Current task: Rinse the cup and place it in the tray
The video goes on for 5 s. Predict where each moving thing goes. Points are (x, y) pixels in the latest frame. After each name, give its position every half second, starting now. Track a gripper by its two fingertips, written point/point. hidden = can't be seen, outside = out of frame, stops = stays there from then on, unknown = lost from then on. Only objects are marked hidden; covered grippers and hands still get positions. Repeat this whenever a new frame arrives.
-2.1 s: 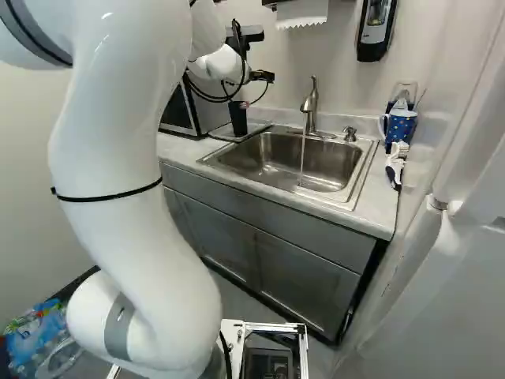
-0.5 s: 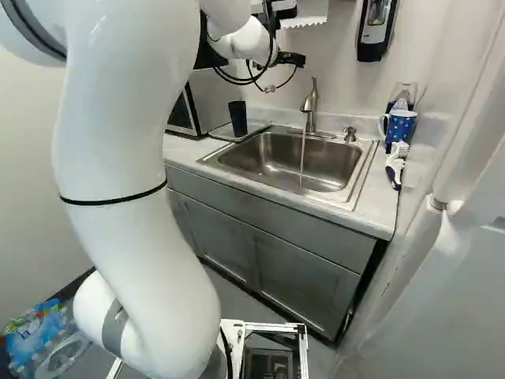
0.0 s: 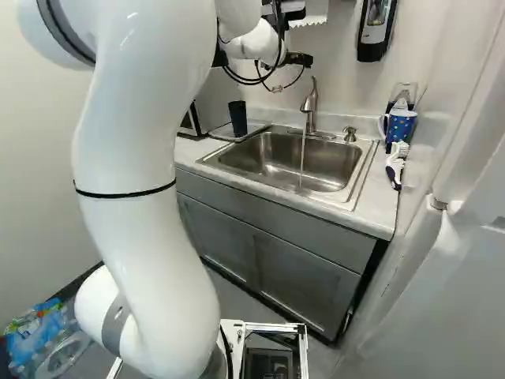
black two-finger gripper: (279, 64)/(310, 64) (283, 66)/(315, 66) (283, 68)/(315, 69) (282, 71)/(315, 72) (281, 74)/(314, 74) (279, 77)/(314, 76) (277, 77)/(312, 77) (274, 76)/(310, 75) (272, 74)/(308, 74) (263, 75)/(301, 74) (255, 81)/(294, 80)

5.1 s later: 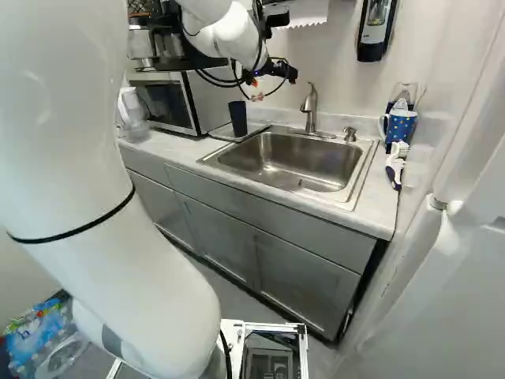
black two-finger gripper: (254, 82)/(293, 81) (251, 90)/(292, 91) (248, 98)/(291, 102) (247, 107)/(292, 111) (255, 107)/(300, 113) stops

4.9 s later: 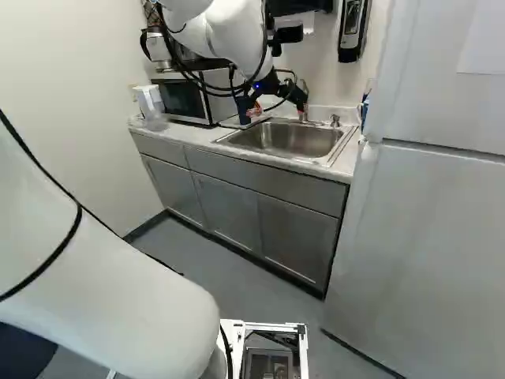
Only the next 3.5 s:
black two-finger gripper: (255, 107)/(300, 113) (256, 108)/(301, 116) (254, 116)/(298, 118) (250, 127)/(290, 129) (246, 138)/(281, 141) (240, 149)/(273, 153) (232, 162)/(265, 166) (223, 174)/(257, 178)

